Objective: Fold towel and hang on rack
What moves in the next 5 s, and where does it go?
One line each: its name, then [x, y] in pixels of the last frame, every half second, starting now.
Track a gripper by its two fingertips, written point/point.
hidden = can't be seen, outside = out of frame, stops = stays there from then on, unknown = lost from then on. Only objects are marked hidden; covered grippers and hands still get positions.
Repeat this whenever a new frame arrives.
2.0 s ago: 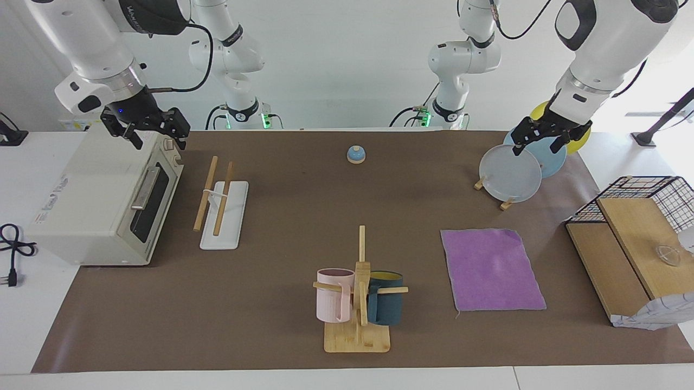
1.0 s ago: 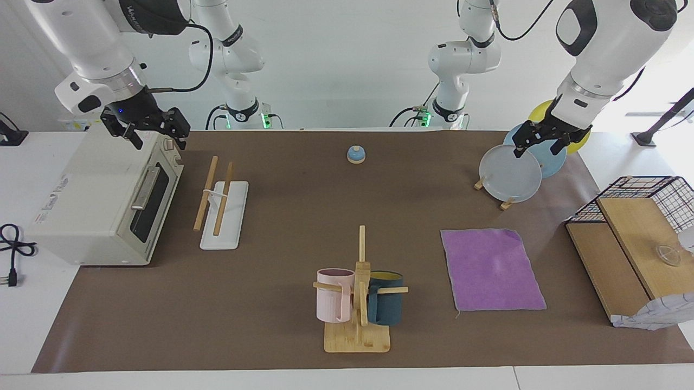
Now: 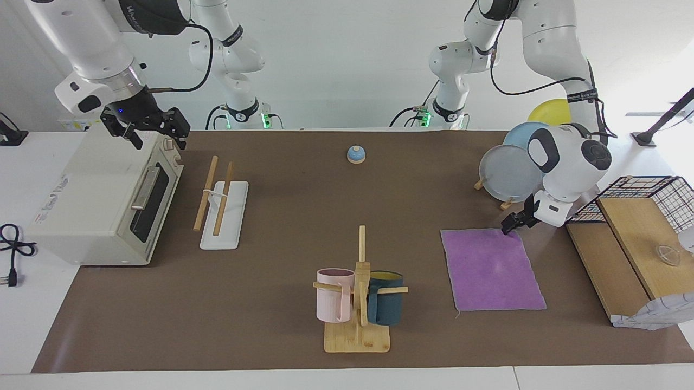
purple and grey towel: [492, 270] [492, 270] [492, 270] [492, 270] [493, 270] [476, 271] [457, 260] stops
robot's left gripper: [507, 233]/[529, 226] [508, 236]/[524, 231] [509, 236]/[520, 233] [514, 235]/[515, 235] [519, 236]/[520, 236] [471, 228]/[471, 228] [433, 222]/[440, 223] [447, 219]/[475, 222] [457, 228]/[482, 229] [452, 235]/[475, 236] [449, 237]/[469, 238]

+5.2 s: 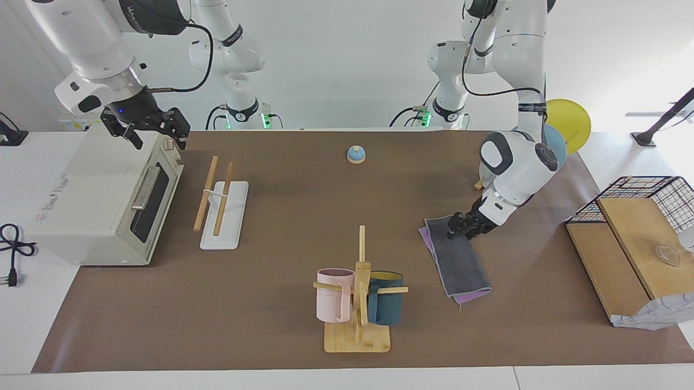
purple and grey towel: [457, 260] [456, 260] [459, 261] [458, 245] [451, 219] [453, 204] [450, 201] [433, 194] stops
robot's left gripper: [450, 238]/[467, 239] [456, 240]/[460, 241] [462, 241]/[463, 241] [467, 229]/[467, 229] [460, 211]/[460, 210] [465, 196]/[465, 195] [463, 190]/[463, 189] [445, 182]/[444, 182] [438, 178]/[438, 178] stops
robot's right gripper: [141, 146]/[181, 147] [141, 146]/[181, 147] [141, 146]/[181, 147] [141, 146]/[181, 147] [141, 146]/[182, 147] [186, 156]/[223, 152] [300, 157]/[322, 161] [373, 167]/[375, 181] [403, 173]/[403, 188] [410, 180]/[410, 197] [418, 178]/[419, 193]

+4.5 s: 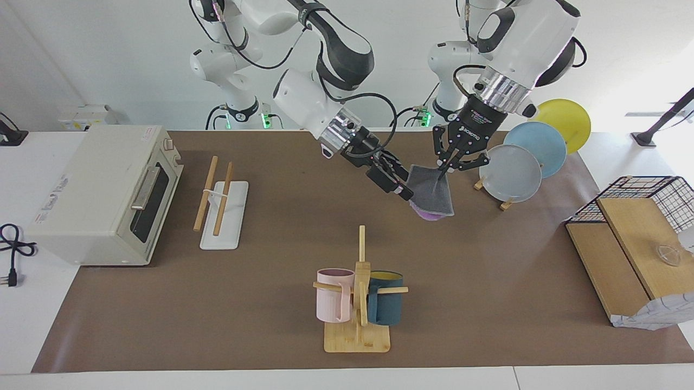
purple and grey towel: [430, 193] [429, 193] [429, 192] [429, 192] [429, 192] [421, 203] [398, 214] [361, 213] [303, 214] [257, 209] [225, 200]
robot's left gripper: [439, 179]/[438, 178] [438, 179]/[437, 178] [438, 179]/[437, 178] [438, 179]/[437, 178] [437, 179]/[437, 179] [435, 179]/[425, 172] [450, 182]/[417, 160] [462, 186]/[430, 163] [496, 193]/[463, 170] [518, 195]/[489, 172] [528, 196]/[513, 174]
robot's right gripper: [410, 181]/[410, 197] [418, 178]/[420, 193] [413, 184]/[416, 198] [415, 186]/[418, 198] [419, 194]/[420, 194] [419, 194]/[419, 194] [398, 201]/[399, 201] [365, 195]/[366, 195] [294, 202]/[295, 203] [230, 189]/[230, 189] [195, 187]/[196, 187]

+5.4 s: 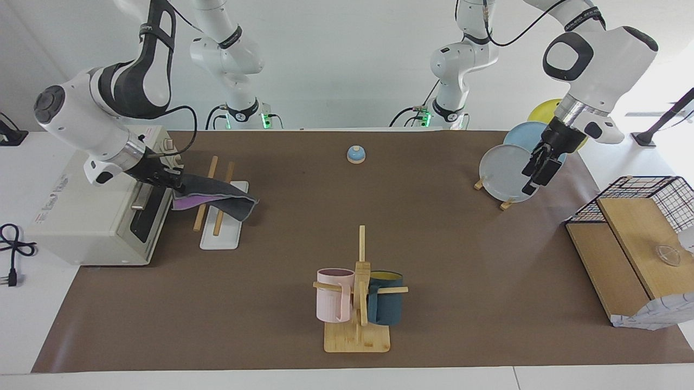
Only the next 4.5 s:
robot's left gripper: [528, 192]/[527, 175] [525, 184]/[542, 171] [532, 166]/[560, 158] [519, 162]/[553, 159] [524, 167]/[558, 164] [531, 168]/[566, 164] [532, 164]/[567, 160] stops
robot's right gripper: [181, 190]/[182, 190] [179, 193]/[180, 193] [174, 191]/[185, 191] [157, 187]/[189, 185] [168, 179]/[204, 175] [166, 174]/[203, 170] [158, 166]/[197, 163] [151, 167]/[192, 164] [138, 163]/[178, 163] [138, 163]/[178, 163]

